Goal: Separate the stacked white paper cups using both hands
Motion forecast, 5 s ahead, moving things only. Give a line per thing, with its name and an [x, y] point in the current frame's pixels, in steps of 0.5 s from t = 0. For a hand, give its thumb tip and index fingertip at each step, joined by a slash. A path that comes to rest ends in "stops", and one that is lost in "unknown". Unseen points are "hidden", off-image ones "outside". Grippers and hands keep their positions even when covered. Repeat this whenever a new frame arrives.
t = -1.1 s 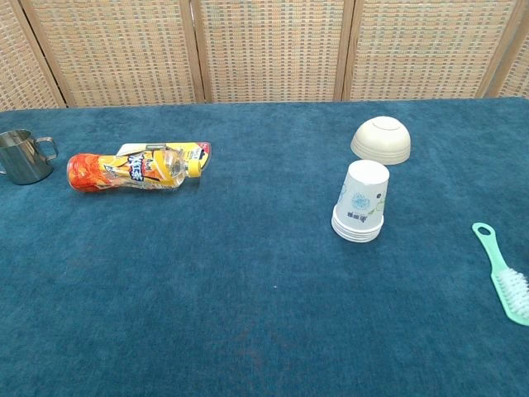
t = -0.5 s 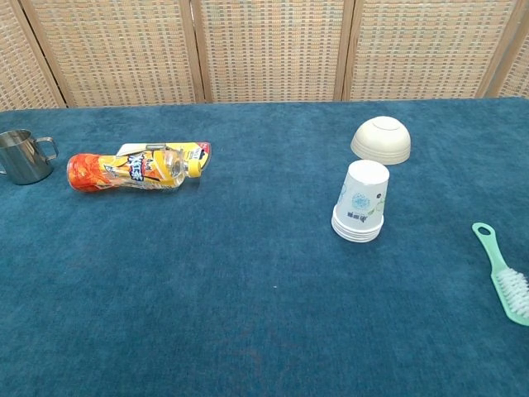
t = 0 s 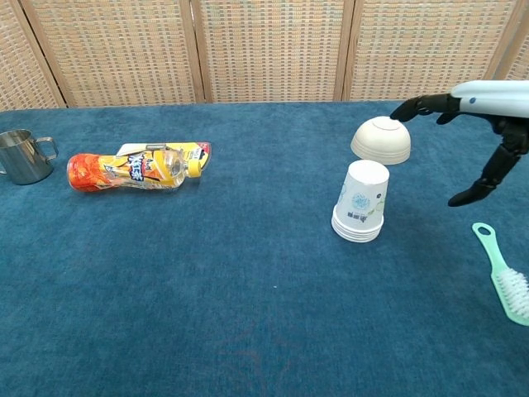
white paper cup with blue and green print: [362, 198] [362, 198] [367, 203] [350, 170] [316, 133] [273, 108] [264, 99] [263, 100] [270, 100] [294, 95] [341, 112]
stack of white paper cups with blue flower print: [360, 204] [360, 204] [365, 210] [346, 177] [310, 140] [264, 113] [255, 104] [254, 105] [260, 105] [209, 114] [116, 146]
left robot hand: outside outside outside outside outside [145, 112]/[154, 45] [193, 125]/[195, 86] [212, 112]/[217, 82] [222, 107]/[228, 85] [175, 114]/[185, 91] [98, 129]/[112, 111]
right robot hand: [450, 203]/[392, 117] [398, 221]/[355, 162] [380, 218]/[359, 175] [361, 185]/[350, 135] [325, 145]/[328, 102] [278, 113]/[296, 88] [267, 102]/[288, 84] [265, 102]/[287, 84] [272, 103]/[293, 84] [295, 98]/[317, 82] [342, 120]/[356, 93]

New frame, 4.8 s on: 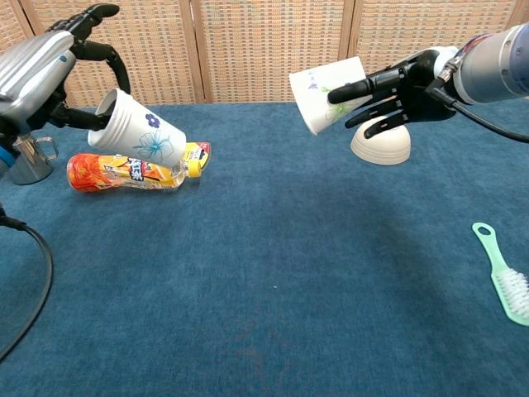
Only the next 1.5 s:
white paper cup with blue and green print: [329, 93] [358, 139] [346, 170] [339, 189]
stack of white paper cups with blue flower print: [136, 130] [85, 170] [100, 184] [108, 192]
left robot hand: [110, 121]/[126, 94] [81, 142]/[89, 136] outside outside
right robot hand: [328, 98]/[349, 82] [364, 154]/[366, 109] [433, 160]/[410, 77] [475, 164]/[436, 57]

